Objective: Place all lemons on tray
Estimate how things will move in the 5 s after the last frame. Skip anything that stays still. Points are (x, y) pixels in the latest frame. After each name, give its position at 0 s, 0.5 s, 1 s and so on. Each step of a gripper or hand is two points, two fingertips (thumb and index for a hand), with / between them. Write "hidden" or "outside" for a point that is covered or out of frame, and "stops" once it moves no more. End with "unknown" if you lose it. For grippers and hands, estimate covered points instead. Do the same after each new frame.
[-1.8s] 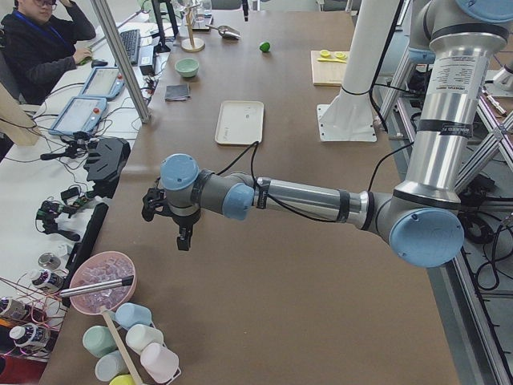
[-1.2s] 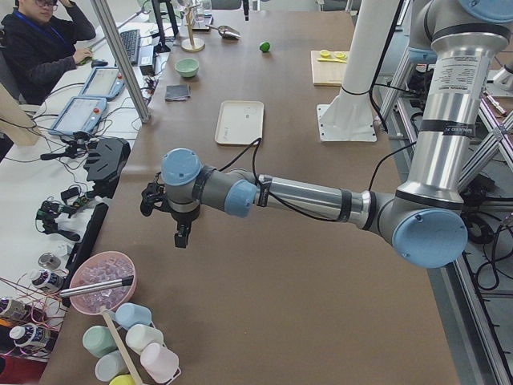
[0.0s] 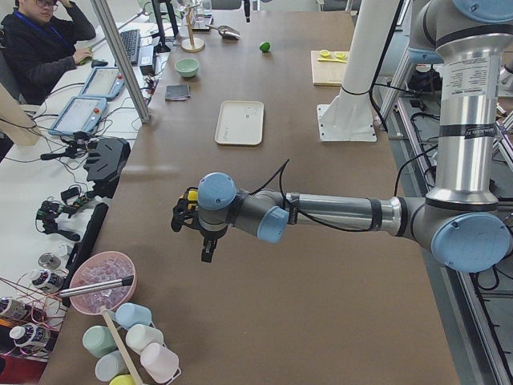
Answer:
yellow lemon: (189, 200) (189, 200) (189, 200) (189, 200) (189, 200) (189, 200) (189, 200) (189, 201) (188, 201) (189, 197) (202, 172)
hand on the left: (59, 2)/(55, 0) (59, 2)/(55, 0) (59, 2)/(55, 1) (60, 2)/(56, 1) (60, 2)/(57, 0) (61, 2)/(58, 0) (63, 2)/(60, 0) (55, 2)/(51, 0) (48, 3)/(42, 0) (45, 5)/(38, 1) (44, 6)/(37, 1)
robot's left gripper: (208, 256)/(214, 229) (189, 230)/(194, 206) (188, 206)/(191, 184) (189, 200)/(187, 181) (194, 209)/(188, 190) (195, 207)/(188, 190) (192, 207)/(185, 190) (195, 208)/(188, 191) (195, 210)/(189, 193) (195, 206)/(191, 193) (197, 184)/(193, 171)
robot's right gripper: (246, 22)/(246, 15) (244, 28)/(244, 22) (241, 36)/(240, 29) stops

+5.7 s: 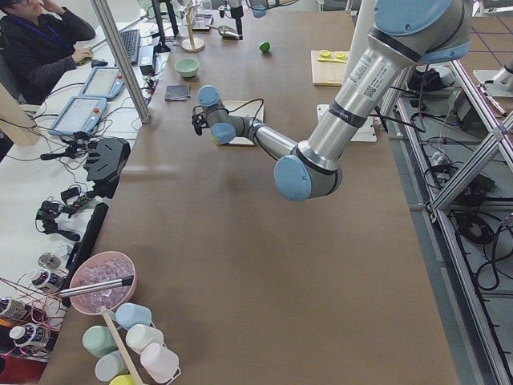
yellow lemon: (220, 138) (232, 123) (237, 112) (240, 103) stops
robot's left gripper: (225, 145)/(222, 132) (236, 129)/(233, 117) (239, 128)/(235, 112) (221, 133)/(216, 117) (203, 162)/(201, 143) (200, 188)/(202, 169) (201, 193)/(204, 174) stops
robot's right gripper: (239, 39)/(238, 33) (239, 39)/(238, 33) (239, 40)/(238, 33) (239, 40)/(238, 34) (239, 39)/(238, 33) (252, 40)/(249, 33) (265, 42)/(260, 35) (269, 46)/(264, 39) (268, 49)/(262, 42) (264, 51)/(260, 46) (257, 54)/(254, 49)

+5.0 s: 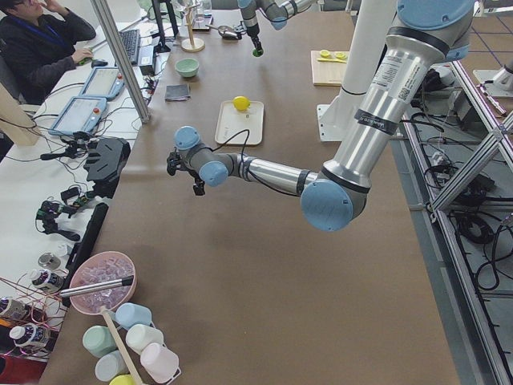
green lemon: (258, 52) (249, 68) (244, 86) (241, 104) (239, 121) stops
robot's left gripper: (202, 194)/(205, 175) (202, 194)/(205, 175) (203, 194)/(205, 175) (203, 194)/(206, 175) (203, 195)/(206, 176) (203, 195)/(206, 176) (201, 200)/(203, 181) (190, 215)/(192, 194) (176, 238)/(183, 216) (174, 265)/(181, 238) (187, 293)/(190, 263)
robot's right gripper: (257, 54)/(255, 49) (247, 68)/(247, 63) (240, 86)/(241, 81) (236, 107)/(239, 101) (236, 113)/(240, 104) (231, 109)/(236, 100) (223, 91)/(228, 83) (227, 62)/(229, 55) (233, 33)/(233, 27) (248, 12)/(248, 7) (250, 8)/(251, 2)

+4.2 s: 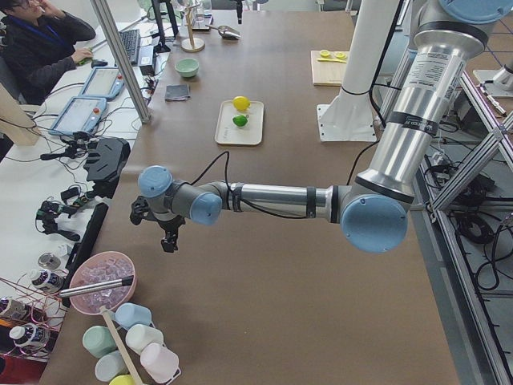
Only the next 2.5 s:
robot's left gripper: (175, 248)/(182, 224) (178, 275)/(183, 247) (189, 296)/(191, 265) (190, 296)/(192, 265) (188, 290)/(191, 260) (186, 287)/(190, 256)
robot's right gripper: (237, 24)/(237, 19) (249, 10)/(250, 4) stops

